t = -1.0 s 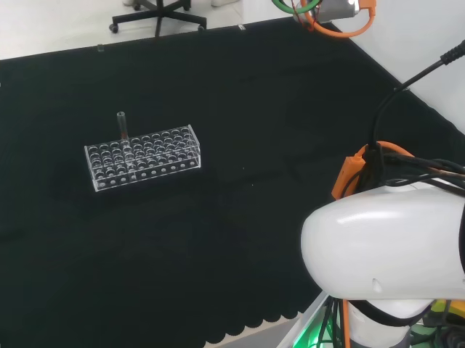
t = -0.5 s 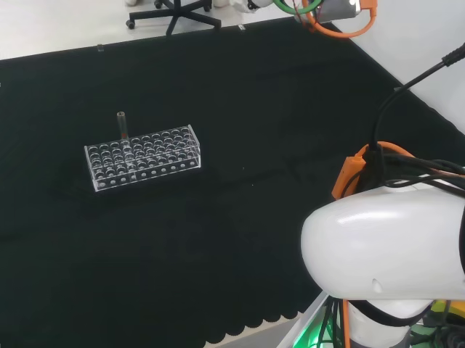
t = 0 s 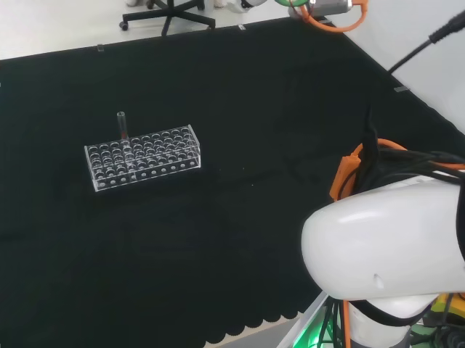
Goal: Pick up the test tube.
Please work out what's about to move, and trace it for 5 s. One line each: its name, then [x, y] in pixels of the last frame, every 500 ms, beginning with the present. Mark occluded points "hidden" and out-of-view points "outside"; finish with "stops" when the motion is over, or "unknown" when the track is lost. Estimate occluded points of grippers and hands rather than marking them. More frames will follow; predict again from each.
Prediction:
robot's hand: outside outside [182, 8] [157, 34] [137, 59] [112, 73] [124, 105] [133, 119] [132, 119] [125, 122] [126, 127]

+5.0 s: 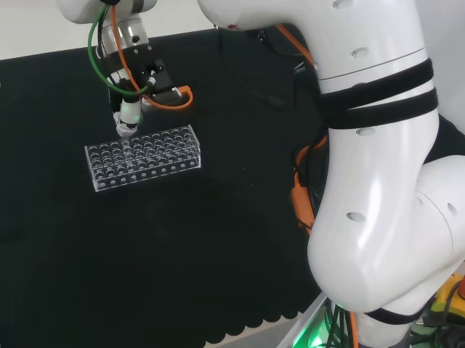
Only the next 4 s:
clear glass test tube: [125, 138] [124, 136] [123, 135] [122, 133] [121, 131] [120, 127] [120, 120] [119, 109] [119, 101]
robot's hand: [126, 127] [124, 126] [121, 118] [112, 119] [110, 115] [110, 110] [110, 101] [110, 92] [112, 75]

